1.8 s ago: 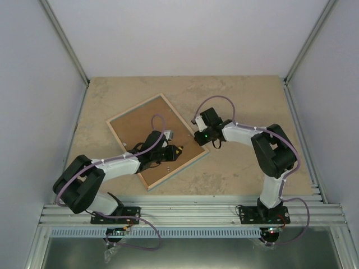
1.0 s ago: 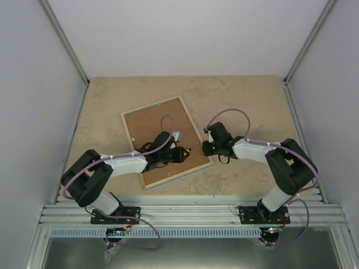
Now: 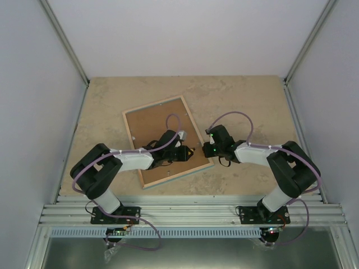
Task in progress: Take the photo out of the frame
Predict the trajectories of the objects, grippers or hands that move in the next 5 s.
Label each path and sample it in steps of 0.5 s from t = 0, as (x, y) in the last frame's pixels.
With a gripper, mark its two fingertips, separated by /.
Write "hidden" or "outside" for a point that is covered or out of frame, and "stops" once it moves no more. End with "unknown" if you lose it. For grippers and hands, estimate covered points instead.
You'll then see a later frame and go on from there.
wooden picture frame: (165, 139) (165, 139) (165, 139) (164, 138) (161, 138) (160, 138) (160, 138) (160, 138) (160, 138) (158, 137) (157, 137)
black and yellow screwdriver: (191, 150) (191, 149) (191, 149) (190, 148) (188, 147) (187, 148) (186, 150) (187, 151) (188, 150) (186, 149) (184, 146)
robot's left gripper: (190, 153)/(193, 153) (190, 152)/(192, 152) (190, 152)/(192, 151) (188, 151)/(191, 150) (186, 148)/(188, 147) (185, 149)/(188, 149) (184, 152)/(187, 151) (185, 152)/(188, 152) (186, 151)/(189, 151) (184, 150)/(187, 150) (182, 146)/(185, 145)
robot's right gripper: (203, 148)/(206, 148) (203, 148)/(206, 148) (203, 148)/(205, 147) (202, 147)/(204, 147) (199, 146)/(202, 146) (198, 149)/(201, 149) (197, 150)/(200, 149) (197, 150)/(200, 149) (197, 150)/(200, 149) (195, 148)/(198, 148) (194, 148)/(196, 148)

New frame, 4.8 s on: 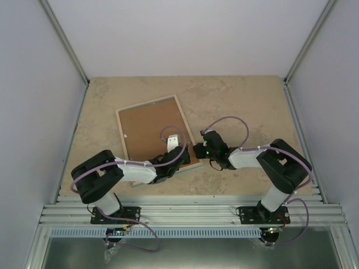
wooden picture frame: (157, 137) (158, 138) (159, 138) (168, 138) (174, 139) (175, 139) (175, 139) (176, 144) (176, 148) stops
black and yellow screwdriver: (186, 149) (179, 141) (173, 135) (167, 135) (164, 136) (166, 135) (171, 134) (179, 134) (187, 133) (190, 131) (191, 130)
robot's left gripper: (183, 148)/(186, 147) (173, 137)/(176, 136) (171, 136)/(174, 135) (164, 135)/(166, 134) (161, 136)/(164, 135) (164, 136)/(166, 136) (169, 133)/(171, 132) (177, 135)/(179, 135) (187, 133)/(189, 133) (188, 131)/(191, 131) (189, 130)/(192, 130)
robot's right gripper: (194, 148)/(197, 148) (194, 148)/(196, 148) (196, 150)/(199, 150) (206, 153)/(209, 153) (210, 155)/(215, 155) (208, 133)/(216, 132) (203, 129)/(210, 128) (204, 128)/(207, 128) (204, 136)/(206, 136) stops

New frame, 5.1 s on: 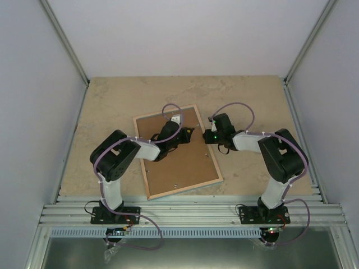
wooden picture frame: (175, 150) (175, 150) (175, 150) (177, 149) (181, 146) (185, 144) (197, 141) (198, 141) (193, 140) (184, 138) (172, 132)
black and yellow screwdriver: (191, 130) (191, 129) (189, 129) (185, 128) (179, 128) (174, 127) (167, 129) (165, 129) (164, 129) (163, 129) (160, 129)
robot's left gripper: (189, 130)/(192, 130) (189, 129)/(191, 129) (186, 127)/(189, 127) (186, 129)/(188, 129) (183, 129)/(185, 128) (172, 128)/(175, 127) (165, 130)/(168, 129) (163, 128)/(166, 128) (163, 129)/(166, 129) (162, 129)/(165, 129) (158, 129)/(160, 129)
robot's right gripper: (203, 136)/(206, 136) (203, 136)/(206, 136) (203, 136)/(206, 136) (203, 136)/(206, 136) (204, 136)/(206, 136) (215, 136)/(218, 136) (230, 138)/(233, 139) (222, 148)/(233, 151) (213, 167)/(226, 167) (192, 173)/(205, 172) (172, 166)/(184, 164)

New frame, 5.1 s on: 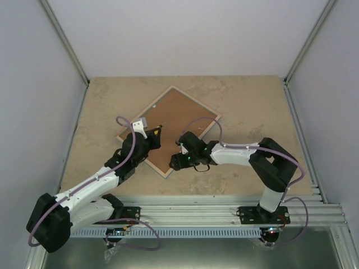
wooden picture frame: (168, 129) (168, 129) (168, 130) (168, 131) (162, 138) (157, 144) (157, 144) (158, 144) (161, 144) (159, 144) (156, 144)
black and yellow screwdriver: (159, 128) (158, 131) (160, 131) (162, 132) (164, 133) (168, 135) (171, 136) (173, 137) (179, 138) (184, 139) (186, 141)
robot's left gripper: (157, 129)/(159, 129) (156, 131)/(159, 130) (159, 132)/(161, 131) (160, 132)/(163, 131) (163, 133)/(165, 133) (167, 135)/(170, 135) (170, 136)/(172, 136) (172, 136)/(174, 136) (177, 138)/(179, 137) (183, 140)/(185, 139) (184, 142)/(186, 142)
robot's right gripper: (170, 166)/(182, 163) (189, 134)/(202, 131) (205, 109)/(218, 108) (205, 116)/(216, 114) (205, 134)/(215, 132) (201, 147)/(211, 143) (199, 139)/(207, 135) (202, 135)/(204, 134) (205, 137)/(207, 136) (203, 143)/(206, 143) (200, 144)/(203, 144)

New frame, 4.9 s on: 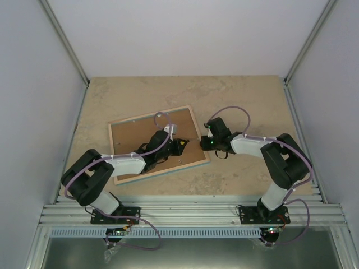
wooden picture frame: (156, 144) (156, 145) (156, 146) (156, 147) (156, 148) (156, 148) (156, 148) (156, 148) (158, 147) (168, 140) (183, 133)
black and yellow screwdriver: (186, 141) (186, 140) (188, 142) (189, 143) (189, 144) (189, 144) (189, 142) (183, 137) (180, 135) (168, 133) (161, 132)
robot's left gripper: (184, 142)/(186, 142) (184, 141)/(187, 141) (186, 142)/(188, 142) (187, 143)/(189, 143) (188, 145)/(190, 145) (188, 144)/(191, 144) (187, 143)/(190, 142) (181, 139)/(183, 139) (178, 136)/(181, 136) (165, 134)/(168, 133) (159, 132)/(161, 132)
robot's right gripper: (200, 144)/(203, 144) (199, 145)/(203, 144) (200, 146)/(203, 145) (201, 146)/(203, 145) (201, 146)/(204, 146) (201, 146)/(203, 146) (201, 145)/(204, 145) (201, 146)/(204, 145) (201, 145)/(204, 145) (213, 143)/(215, 143) (224, 145)/(226, 146)

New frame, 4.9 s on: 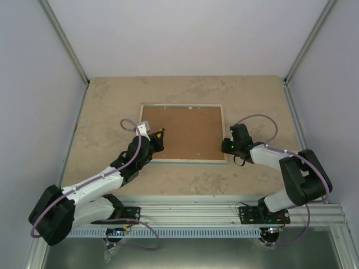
wooden picture frame: (183, 133) (181, 136) (170, 139) (159, 140) (159, 140) (159, 140) (159, 140) (159, 134) (171, 129) (174, 130) (168, 135)
black and yellow screwdriver: (162, 132) (159, 132) (157, 133) (157, 133) (157, 134) (158, 136) (160, 137) (160, 138) (165, 139) (170, 140) (177, 143)
robot's left gripper: (159, 133)/(162, 132) (156, 133)/(159, 132) (155, 133)/(158, 132) (154, 134)/(157, 133) (155, 135)/(157, 135) (156, 137)/(159, 136) (158, 138)/(160, 137) (158, 138)/(161, 137) (162, 138)/(165, 138) (168, 140)/(171, 140) (177, 143)/(179, 143)
robot's right gripper: (223, 145)/(226, 145) (217, 152)/(224, 153) (199, 166)/(209, 164) (183, 166)/(194, 162) (191, 130)/(202, 125) (194, 124)/(203, 119) (194, 123)/(199, 120) (198, 124)/(201, 122) (209, 132)/(212, 131) (213, 144)/(216, 144) (202, 151)/(206, 151)

